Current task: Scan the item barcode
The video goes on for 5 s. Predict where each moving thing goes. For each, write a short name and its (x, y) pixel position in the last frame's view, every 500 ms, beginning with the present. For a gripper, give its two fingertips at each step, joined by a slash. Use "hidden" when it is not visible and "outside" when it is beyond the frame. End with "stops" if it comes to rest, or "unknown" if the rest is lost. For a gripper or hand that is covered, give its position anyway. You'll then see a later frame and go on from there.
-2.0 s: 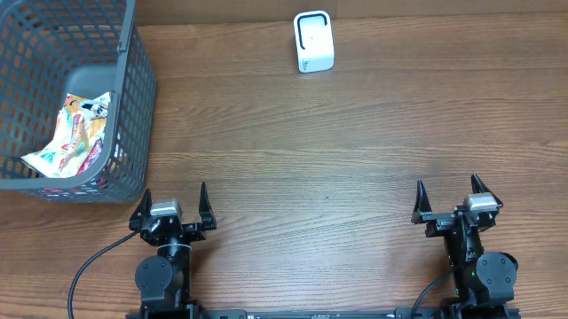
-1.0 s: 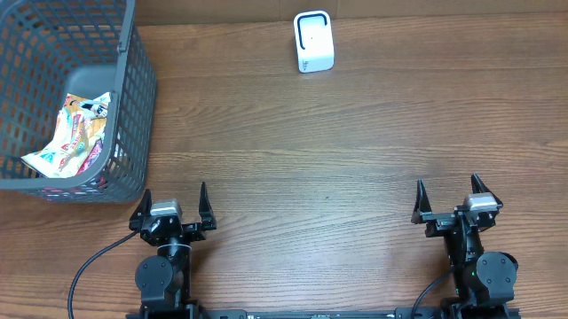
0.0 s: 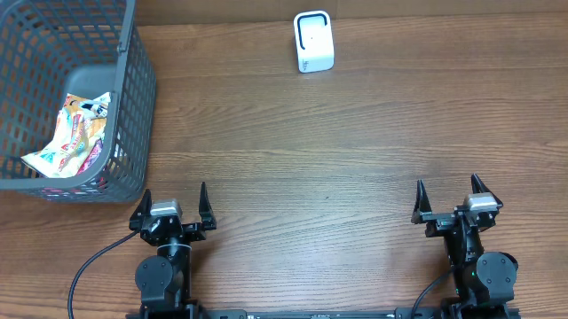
robot's left gripper: (152, 190)/(199, 185) (152, 190)/(199, 185) (152, 190)/(199, 185) (152, 190)/(199, 185) (192, 178)/(233, 190) (168, 165)/(222, 182) (157, 135)/(210, 137) (10, 56)/(74, 25) (0, 113)/(43, 76) (54, 146)/(94, 120) (69, 150)/(108, 127)

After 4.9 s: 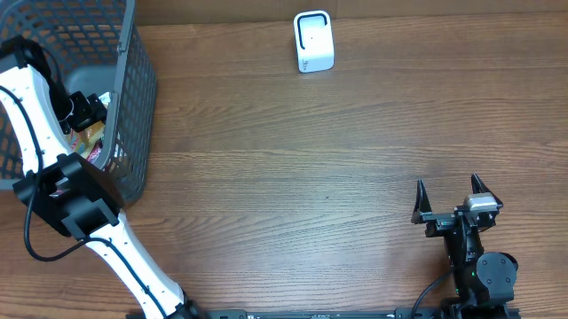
yellow and white snack bag: (72, 136) (73, 135) (77, 129) (83, 111) (85, 106) (84, 103) (70, 82) (56, 61) (68, 56) (151, 92) (234, 128)
robot's left gripper: (68, 150)/(107, 126) (74, 146)/(98, 134) (87, 145)/(87, 145) (27, 65)/(27, 65) (25, 93)/(69, 64) (75, 122)/(112, 101) (97, 123)/(99, 123) (63, 84)/(64, 83) (129, 23)/(130, 23) (301, 130)/(302, 131) (273, 154)/(299, 155)

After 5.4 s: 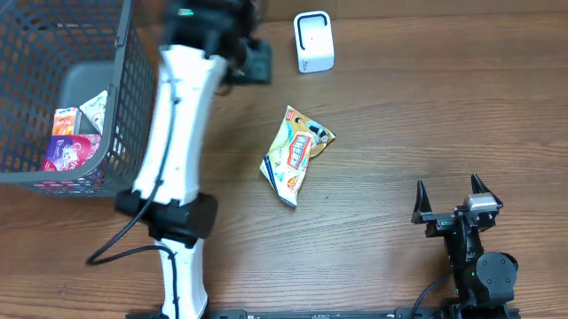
white tube with gold cap: (101, 120) (101, 120) (101, 120) (101, 120) (101, 121) (101, 121) (118, 106) (146, 81) (185, 77) (253, 148) (267, 155)
robot's left gripper: (230, 72)/(260, 70) (22, 92)/(53, 70) (63, 108)/(86, 89) (86, 134)/(106, 117) (103, 142)/(120, 128) (115, 140)/(116, 140) (101, 117)/(101, 117) (56, 77)/(56, 77) (210, 85)/(210, 85) (248, 139)/(248, 139) (270, 150)/(271, 150)

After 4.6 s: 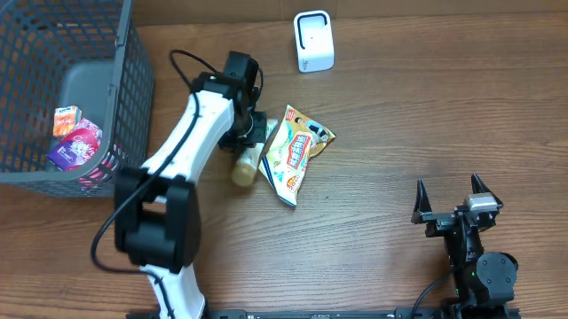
yellow and white snack bag: (295, 154) (309, 155) (317, 155) stops
white tube with gold cap: (255, 152) (270, 155) (279, 158) stops
pink and purple packet: (82, 152) (82, 152) (82, 152) (82, 152) (82, 152) (82, 152) (82, 152) (66, 132) (86, 92) (197, 71) (243, 151)
robot's left gripper: (251, 142)/(251, 142) (277, 151)/(277, 151) (245, 103)/(264, 99) (53, 66)/(101, 36) (6, 131)/(40, 89) (66, 135)/(100, 105) (89, 163)/(114, 143) (89, 151)/(89, 151) (44, 76)/(44, 76) (204, 81)/(204, 81) (249, 140)/(249, 140)

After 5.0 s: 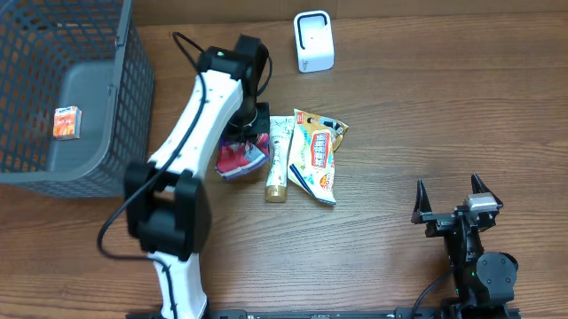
yellow and white snack bag: (317, 155) (318, 155) (339, 156) stops
white tube with gold cap: (279, 158) (281, 158) (302, 159) stops
pink and purple packet: (243, 151) (246, 155) (266, 153) stops
robot's left gripper: (249, 140)/(249, 140) (259, 154)/(261, 154) (273, 144)/(294, 143) (161, 43)/(210, 28) outside/(27, 41) (5, 99)/(43, 63) (45, 113)/(81, 93) (54, 115)/(90, 102) (63, 118)/(96, 107) (65, 117)/(91, 109) (65, 129)/(91, 120)

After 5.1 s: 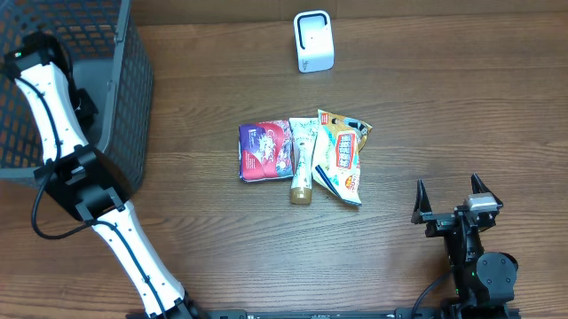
grey plastic basket: (66, 87) (66, 87) (66, 88) (69, 96) (72, 103) (74, 110) (78, 115) (82, 118) stops
small orange pack: hidden hidden (67, 122) (68, 129) (69, 136) (71, 143) (77, 149) (81, 153) (81, 153) (81, 153) hidden
robot's left gripper: (71, 135)/(84, 130) (68, 126)/(68, 126) (66, 159)/(66, 159) (56, 179)/(56, 179) (61, 184)/(61, 184) (113, 173)/(113, 173) (111, 198)/(112, 197) (61, 157)/(70, 146) (27, 147)/(71, 117) (67, 154)/(110, 142) (74, 152)/(105, 144)

